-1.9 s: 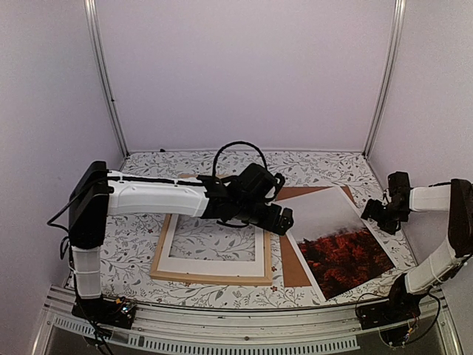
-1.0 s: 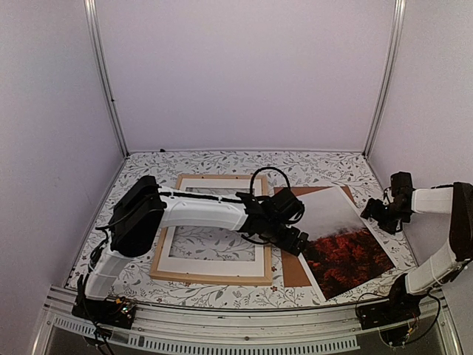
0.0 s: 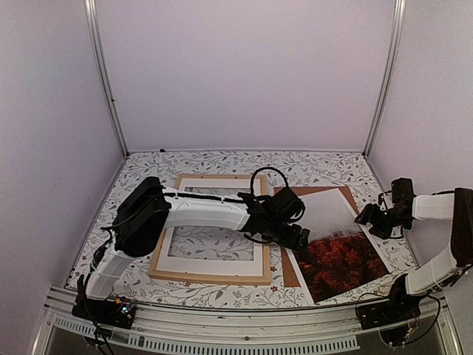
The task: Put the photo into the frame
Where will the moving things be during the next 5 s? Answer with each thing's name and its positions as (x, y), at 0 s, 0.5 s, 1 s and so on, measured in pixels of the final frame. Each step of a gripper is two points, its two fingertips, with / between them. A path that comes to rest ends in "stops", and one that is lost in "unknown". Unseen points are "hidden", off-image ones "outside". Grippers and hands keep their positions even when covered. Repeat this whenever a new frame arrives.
red forest photo print: (329, 239) (329, 238) (327, 238) (325, 238) (323, 236) (318, 233) (315, 232) (317, 230) (320, 226) stops
wooden picture frame with white mat: (215, 228) (215, 228) (215, 228) (213, 227) (211, 225) (207, 224) (203, 223) stops
brown backing board: (320, 234) (320, 234) (320, 234) (319, 233) (317, 232) (314, 229) stops
robot's left gripper: (282, 237)/(306, 245) (282, 236)/(306, 244) (282, 234)/(306, 241) (281, 233)/(305, 240) (277, 230)/(301, 236) (271, 225)/(295, 230) (268, 224)/(293, 229) (261, 222)/(288, 227) (264, 222)/(290, 227) (278, 229)/(302, 234) (280, 229)/(304, 234)
robot's right gripper: (356, 220)/(369, 231) (357, 221)/(367, 230) (359, 223)/(369, 231) (360, 227)/(366, 232) (357, 228)/(362, 231) (354, 230)/(357, 232) (354, 231)/(354, 231) (358, 205)/(358, 205) (363, 210)/(363, 210) (364, 220)/(364, 220) (363, 224)/(365, 226)

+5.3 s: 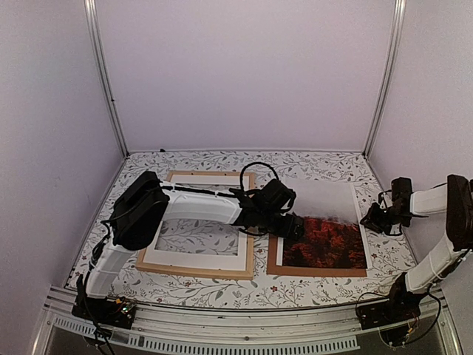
red forest photo print: (321, 223) (321, 223) (321, 223) (320, 224) (320, 224) (320, 224) (321, 218) (324, 203) (311, 186) (302, 194) (299, 196)
robot's left gripper: (280, 229)/(304, 235) (280, 229)/(304, 235) (280, 229)/(304, 234) (280, 229)/(304, 234) (280, 229)/(304, 234) (280, 229)/(304, 234) (272, 228)/(298, 234) (255, 197)/(281, 202) (256, 163)/(279, 176) (238, 131)/(255, 150) (249, 123)/(256, 145)
robot's right gripper: (361, 223)/(365, 225) (360, 223)/(362, 225) (361, 223)/(362, 224) (363, 226)/(365, 228) (362, 226)/(364, 227) (363, 227)/(363, 227) (367, 206)/(367, 206) (352, 174)/(352, 174) (337, 156)/(337, 156) (326, 168)/(326, 168) (322, 168)/(322, 168)

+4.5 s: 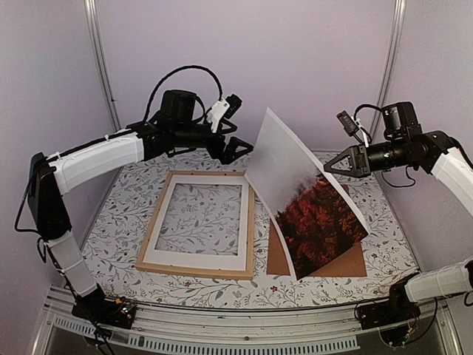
red forest photo print: (302, 195) (299, 197) (296, 199) (292, 194) (289, 187) (288, 186) (287, 190) (290, 188) (294, 174) (297, 153) (283, 147)
robot's left gripper: (237, 129)/(253, 148) (250, 124)/(257, 145) (252, 145)/(252, 155) (241, 151)/(241, 151) (237, 143)/(237, 143) (242, 142)/(242, 142) (243, 147)/(243, 147) (245, 147)/(245, 149) (181, 149)/(197, 152) (135, 200)/(156, 193) (152, 212)/(169, 203)
robot's right gripper: (325, 168)/(325, 168) (322, 168)/(322, 168) (322, 168)/(322, 168) (321, 168)/(321, 168) (318, 162)/(326, 161) (304, 170)/(313, 164) (307, 171)/(312, 168) (310, 170)/(310, 170) (311, 145)/(311, 145) (309, 129)/(309, 129) (304, 117)/(304, 117)

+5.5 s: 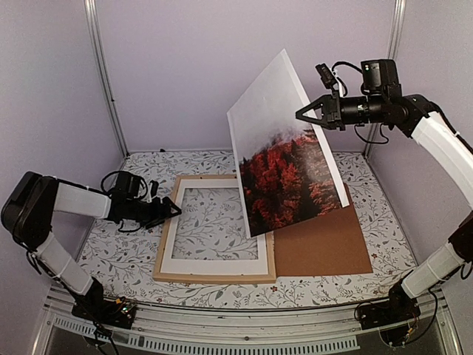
red forest photo print: (283, 145) (282, 143) (276, 143) (269, 144) (263, 145) (258, 155) (259, 182) (260, 171) (258, 187) (244, 205) (222, 225)
robot's left gripper: (166, 220)/(181, 211) (177, 160)/(196, 149) (232, 138)/(250, 127) (269, 171)/(302, 170) (264, 165)/(295, 168) (275, 167)/(286, 169) (279, 166)/(279, 166) (266, 140)/(266, 140) (254, 127)/(254, 127) (188, 209)/(188, 209) (175, 222)/(175, 222)
robot's right gripper: (297, 115)/(297, 115) (291, 117)/(291, 117) (278, 125)/(278, 125) (272, 122)/(272, 122) (269, 126)/(269, 126) (268, 127)/(268, 127) (263, 126)/(272, 127) (291, 100)/(308, 104) (339, 73)/(359, 82) (322, 103)/(342, 109) (313, 114)/(331, 119)

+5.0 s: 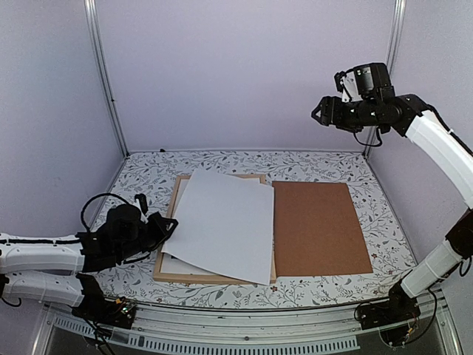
robot's left gripper: (175, 222)/(175, 222) (174, 215)/(174, 215) (175, 220)/(175, 220) (169, 217)/(169, 217) (175, 225)/(175, 225) (175, 225)/(175, 225) (172, 224)/(172, 224) (177, 221)/(177, 221) (178, 222)/(178, 222) (173, 226)/(182, 220) (165, 224)/(183, 214)
robot's right gripper: (313, 114)/(331, 119) (307, 125)/(325, 129) (303, 131)/(320, 134) (301, 133)/(319, 136) (300, 134)/(318, 137) (299, 136)/(317, 139) (299, 136)/(316, 139) (299, 136)/(316, 139) (299, 136)/(316, 139) (299, 138)/(316, 141) (298, 141)/(315, 143)

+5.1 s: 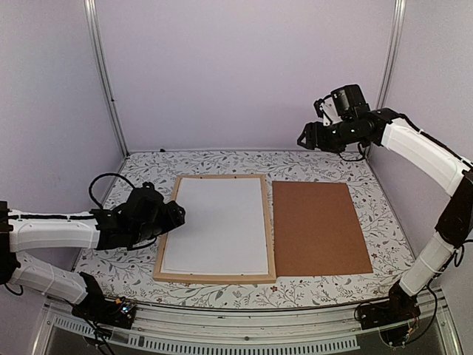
red forest photo print: (217, 225) (217, 225) (217, 225) (217, 225) (217, 225) (217, 225) (215, 225) (209, 224) (205, 223) stops
wooden picture frame with white mat: (217, 227) (217, 227) (217, 227) (217, 227) (217, 227) (217, 227) (215, 227) (209, 226) (205, 225) stops
robot's left gripper: (164, 221)/(183, 211) (178, 227)/(198, 222) (180, 238)/(201, 235) (177, 233)/(203, 230) (228, 204)/(256, 206) (275, 217)/(302, 224) (278, 229)/(304, 237) (265, 227)/(292, 235) (271, 229)/(297, 235) (273, 229)/(299, 233) (269, 228)/(295, 232)
robot's right gripper: (298, 142)/(315, 145) (276, 191)/(292, 190) (286, 201)/(303, 199) (325, 208)/(342, 210) (347, 206)/(365, 213) (348, 208)/(366, 216) (348, 208)/(365, 215) (348, 210)/(365, 218) (344, 216)/(360, 223) (343, 214)/(357, 222) (344, 205)/(355, 213)

